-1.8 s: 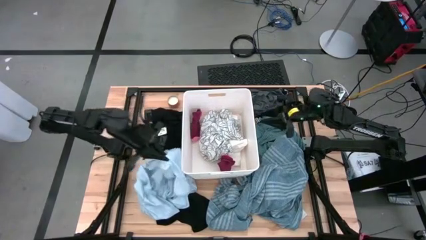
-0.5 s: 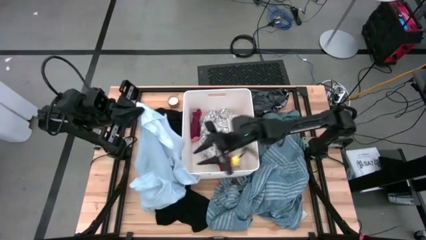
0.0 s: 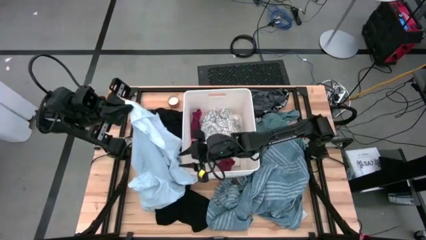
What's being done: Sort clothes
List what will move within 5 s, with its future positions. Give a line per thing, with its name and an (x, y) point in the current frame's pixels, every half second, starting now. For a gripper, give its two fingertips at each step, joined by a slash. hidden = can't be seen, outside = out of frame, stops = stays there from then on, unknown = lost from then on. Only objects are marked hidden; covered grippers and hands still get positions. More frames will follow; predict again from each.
light blue shirt: (157, 161) (157, 161) (158, 161) (165, 146) (171, 140) (177, 157) (178, 160) (178, 159) (178, 161) stops
robot's left gripper: (136, 106)/(136, 106) (137, 107)/(137, 107) (137, 107)/(137, 107) (130, 105)/(130, 106) (122, 100)/(122, 100) (171, 127)/(171, 127) (166, 130)/(166, 131) (162, 129)/(162, 129) (171, 135)/(171, 135) (176, 133)/(176, 133) (180, 134)/(180, 134)
robot's right gripper: (179, 165)/(179, 156) (173, 162)/(173, 153) (171, 155)/(171, 155) (195, 113)/(195, 113) (203, 99)/(203, 99) (181, 138)/(181, 138) (180, 135)/(180, 135) (181, 132)/(181, 132) (181, 134)/(180, 131) (177, 146)/(174, 137) (175, 144)/(172, 134)

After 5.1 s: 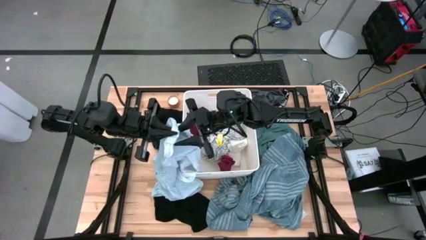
light blue shirt: (176, 163) (176, 163) (180, 159) (190, 153) (192, 156) (191, 158) (191, 159) (191, 159) (188, 163) (173, 171) (177, 172)
robot's left gripper: (181, 132)/(181, 132) (182, 124)/(182, 132) (157, 108)/(157, 120) (166, 119)/(165, 131) (173, 153)/(171, 162) (168, 176)/(164, 184) (175, 173)/(172, 182) (176, 174)/(176, 174) (162, 176)/(162, 176) (157, 157)/(157, 157) (167, 157)/(167, 157)
robot's right gripper: (174, 141)/(171, 132) (172, 131)/(172, 130) (181, 122)/(181, 122) (210, 110)/(210, 110) (211, 114)/(211, 114) (209, 116)/(209, 116) (209, 117)/(209, 117) (209, 117)/(209, 117) (207, 121)/(207, 121) (178, 142)/(178, 142) (165, 154)/(164, 151)

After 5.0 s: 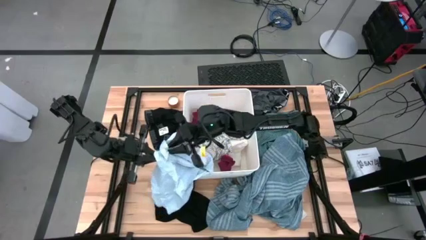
light blue shirt: (177, 172) (177, 172) (178, 171) (178, 170) (177, 167) (195, 146) (239, 103) (227, 120) (220, 131) (218, 136) (217, 141)
robot's left gripper: (167, 157)/(167, 157) (169, 157)/(169, 157) (178, 156)/(178, 156) (178, 154)/(177, 158) (164, 142)/(163, 152) (160, 134)/(160, 145) (161, 131)/(161, 142) (162, 128)/(163, 139) (164, 126)/(166, 137) (161, 114)/(165, 123) (162, 115)/(166, 125)
robot's right gripper: (165, 154)/(164, 151) (173, 168)/(167, 156) (170, 168)/(165, 153) (168, 163)/(166, 156) (168, 156)/(168, 155) (179, 129)/(178, 127) (235, 77)/(235, 75) (210, 98)/(210, 96) (213, 112)/(213, 111) (209, 131)/(209, 129) (213, 132)/(213, 123)

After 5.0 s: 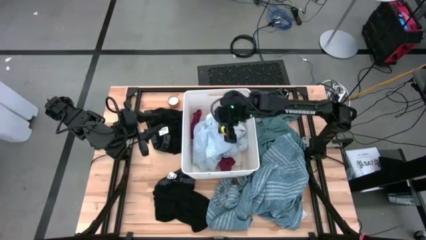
robot's left gripper: (162, 115)/(166, 125) (162, 115)/(166, 125) (161, 116)/(165, 126) (161, 116)/(165, 126) (161, 116)/(165, 126) (161, 115)/(165, 126) (162, 118)/(166, 128) (162, 117)/(166, 127) (167, 122)/(171, 132) (171, 125)/(175, 135) (172, 128)/(176, 138)
robot's right gripper: (213, 132)/(213, 123) (218, 111)/(218, 101) (219, 130)/(218, 122) (210, 136)/(210, 136) (217, 135)/(217, 135) (218, 124)/(218, 123) (253, 129)/(252, 122) (274, 122)/(277, 117) (273, 125)/(276, 122) (270, 125)/(273, 123) (272, 125)/(272, 125)

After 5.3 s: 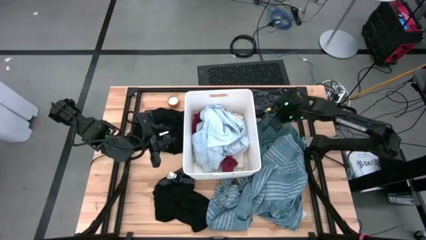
teal shirt: (274, 131) (277, 125) (280, 125) (279, 129) stops
robot's left gripper: (173, 128)/(176, 138) (173, 128)/(177, 138) (178, 131)/(181, 142) (180, 131)/(183, 142) (181, 132)/(185, 142) (182, 132)/(185, 142) (183, 126)/(187, 135) (183, 127)/(187, 138) (203, 147)/(203, 158) (216, 166)/(213, 178) (215, 179)/(212, 191)
robot's right gripper: (275, 115)/(275, 115) (289, 99)/(289, 99) (296, 105)/(296, 105) (293, 111)/(293, 110) (295, 125)/(299, 120) (283, 143)/(284, 138) (279, 141)/(281, 136) (278, 144)/(278, 144) (286, 134)/(286, 134) (285, 144)/(285, 142) (276, 149)/(277, 141)

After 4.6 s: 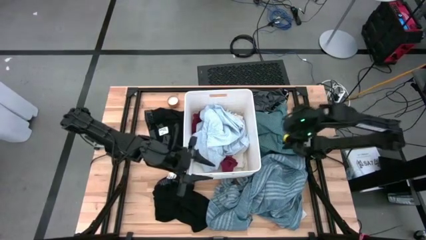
teal shirt: (278, 131) (278, 131) (278, 131) (278, 131) (278, 133) (282, 145) (282, 147) (280, 148) (280, 147) (279, 163) (277, 173)
robot's left gripper: (215, 167)/(213, 179) (217, 182)/(214, 195) (221, 185)/(218, 197) (221, 185)/(218, 197) (232, 185)/(230, 198) (260, 173)/(262, 185) (271, 157)/(276, 168) (270, 144)/(275, 154) (273, 146)/(274, 147) (283, 178)/(283, 179) (280, 181)/(280, 181)
robot's right gripper: (282, 149)/(282, 144) (274, 149)/(275, 141) (272, 146)/(274, 140) (279, 140)/(279, 140) (287, 120)/(287, 120) (293, 122)/(293, 122) (292, 124)/(292, 124) (283, 126)/(283, 126) (281, 126)/(281, 126) (290, 124)/(290, 124) (290, 137)/(288, 132)

